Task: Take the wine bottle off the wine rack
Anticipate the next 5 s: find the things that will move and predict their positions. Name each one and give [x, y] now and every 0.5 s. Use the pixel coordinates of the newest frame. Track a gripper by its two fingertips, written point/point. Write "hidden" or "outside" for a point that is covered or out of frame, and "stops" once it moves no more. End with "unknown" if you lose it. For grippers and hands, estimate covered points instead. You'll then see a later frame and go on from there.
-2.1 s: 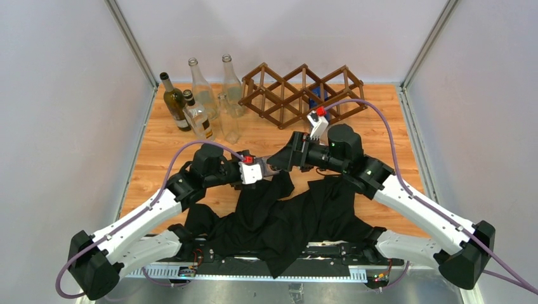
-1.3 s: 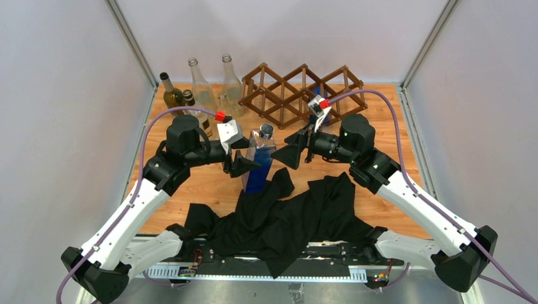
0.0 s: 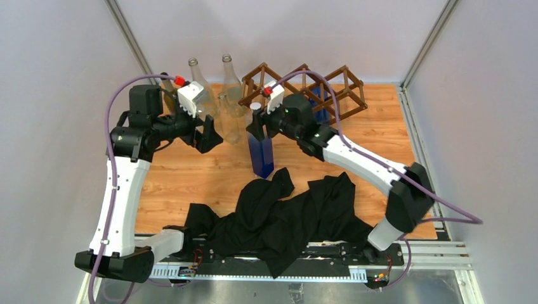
blue square glass bottle: [260, 144] [254, 127] stops
blue square bottle with white lettering: [318, 114] [318, 114] [318, 114] [318, 114] [318, 114] [318, 115] [319, 119] [325, 139] [331, 161] [326, 162] [308, 169]
robot's left gripper: [205, 123]/[224, 139] [195, 128]/[217, 142] [190, 131]/[214, 143] [189, 129]/[213, 140] [192, 129]/[215, 141] [194, 130]/[217, 143] [195, 129]/[217, 143] [200, 129]/[220, 147] [205, 128]/[222, 150] [231, 136]/[240, 163] [265, 146]/[263, 176]
robot's right gripper: [248, 127]/[261, 117] [241, 109]/[255, 100] [249, 105]/[271, 93] [308, 118]/[333, 115] [317, 131]/[339, 135] [314, 122]/[331, 129] [315, 132]/[326, 137] [324, 145]/[336, 152] [333, 168]/[344, 175] [330, 168]/[341, 176] [306, 172]/[318, 177]

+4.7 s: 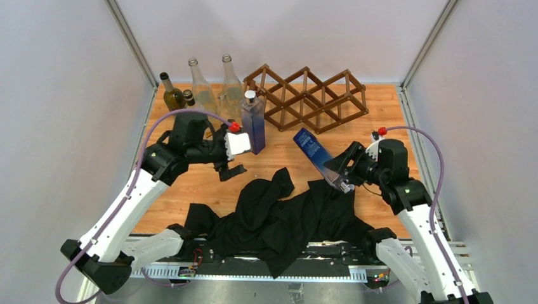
blue square bottle with white lettering: [323, 160] [301, 174] [287, 175] [272, 174] [264, 169] [272, 170] [279, 161] [283, 139] [285, 127] stops
robot's left gripper: [242, 140]/[248, 169] [270, 150]/[265, 180] [272, 160]/[266, 190] [266, 162]/[265, 183] [265, 164]/[268, 182] [270, 169]/[271, 187] [234, 130]/[248, 149] [204, 136]/[225, 149] [197, 140]/[220, 150] [197, 140]/[219, 149] [198, 144]/[220, 152]
robot's right gripper: [325, 164]/[336, 171] [301, 174]/[314, 179] [278, 176]/[291, 178] [271, 171]/[287, 171] [287, 162]/[301, 151] [272, 162]/[278, 149] [278, 151]/[293, 140] [283, 123]/[299, 116] [278, 116]/[295, 110] [283, 108]/[307, 102] [343, 135]/[370, 141]

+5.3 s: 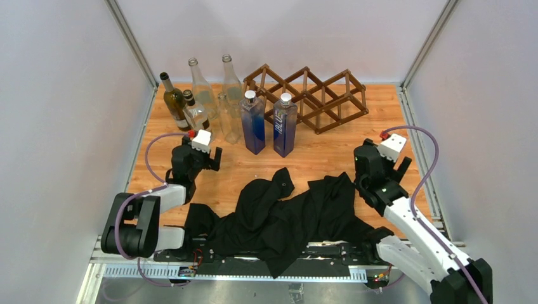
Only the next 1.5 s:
robot's right gripper: [376, 153]/[401, 165] [377, 161]/[400, 173] [358, 154]/[383, 157] [358, 154]/[382, 157]

